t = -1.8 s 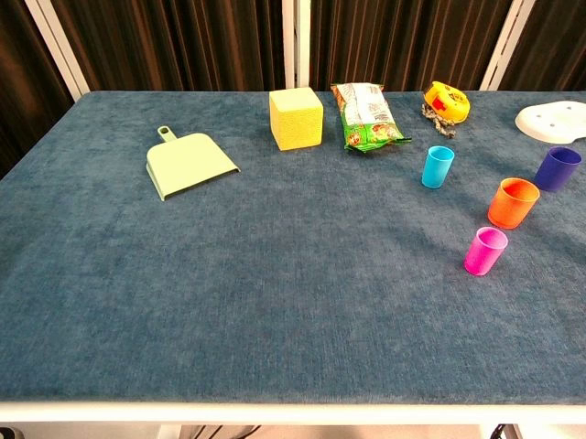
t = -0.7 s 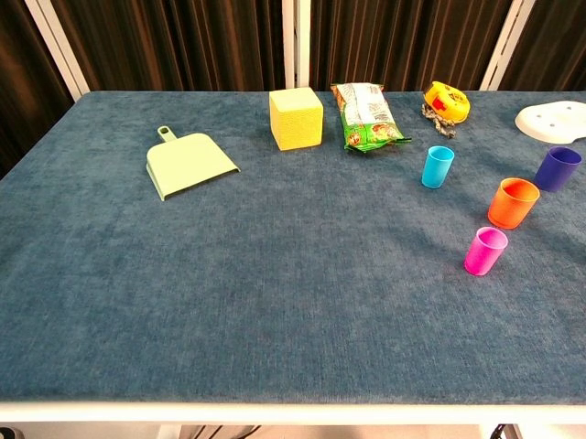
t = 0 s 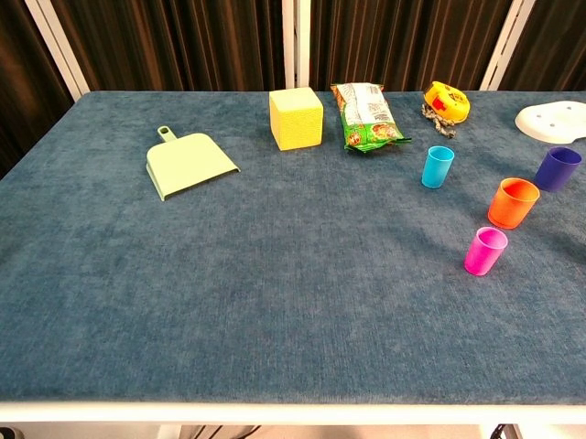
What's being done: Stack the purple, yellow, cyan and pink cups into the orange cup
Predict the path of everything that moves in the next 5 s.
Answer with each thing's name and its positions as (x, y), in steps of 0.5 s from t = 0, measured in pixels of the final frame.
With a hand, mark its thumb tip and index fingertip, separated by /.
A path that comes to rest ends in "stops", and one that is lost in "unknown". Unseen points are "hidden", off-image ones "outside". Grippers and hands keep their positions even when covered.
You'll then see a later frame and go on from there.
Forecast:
purple cup: (558, 169) (558, 169) (558, 169) (558, 169) (559, 168) (551, 140) (549, 140) (540, 163) (523, 189) (514, 200) (514, 200)
right robot hand: outside outside (562, 186)/(534, 128) (557, 187)/(538, 150) (553, 182)/(545, 158) (545, 154)/(538, 130) (545, 156)/(532, 129) (536, 178)/(522, 152) (534, 192)/(513, 160) (563, 189)/(529, 143) outside

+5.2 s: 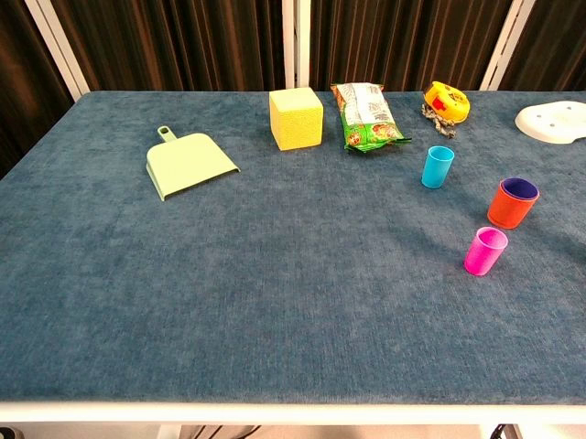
yellow cup: hidden hidden hidden hidden hidden (582, 150) (541, 167) (530, 175) (520, 190) (514, 198) (514, 198)
right robot hand: outside outside outside outside outside (580, 166)/(577, 132) (535, 181)/(532, 153) (529, 186)/(520, 155) (518, 181)/(501, 144) (482, 168)/(466, 128) (450, 175)/(437, 140)

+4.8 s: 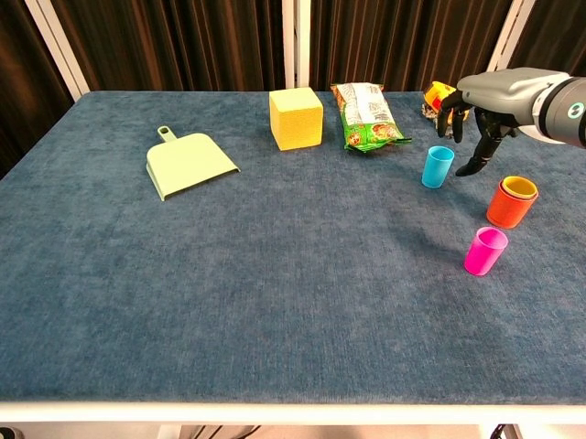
cyan cup: (438, 167) (438, 167) (439, 167) (458, 137) (515, 150) (528, 162) (520, 185) (514, 197) (514, 197) hidden hidden
right robot hand: (457, 174)/(441, 135) (439, 177)/(430, 146) (436, 177)/(433, 150) (455, 147)/(453, 119) (513, 161)/(507, 135) (528, 173)/(519, 147) (530, 182)/(507, 147) (533, 199)/(491, 153) (541, 244)/(487, 192) (518, 260)/(475, 213) (497, 269)/(466, 230)

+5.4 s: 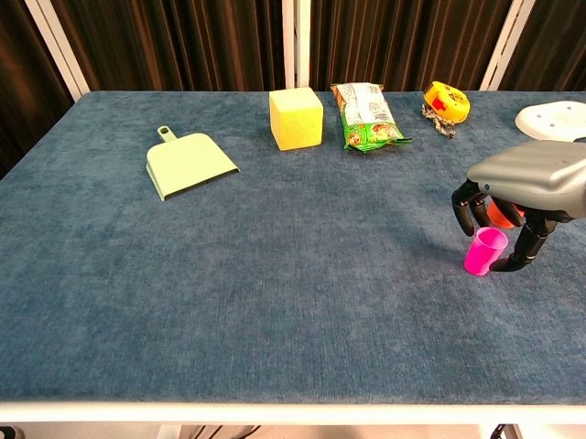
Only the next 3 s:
pink cup: (485, 251) (486, 248) (500, 214) (537, 163) (543, 163) (532, 170) (517, 191)
right robot hand: (491, 267)/(470, 234) (485, 261)/(474, 235) (497, 226)/(489, 201) (532, 172)/(527, 149) (537, 169)/(535, 148) (527, 178)/(525, 157) (540, 166)/(523, 125)

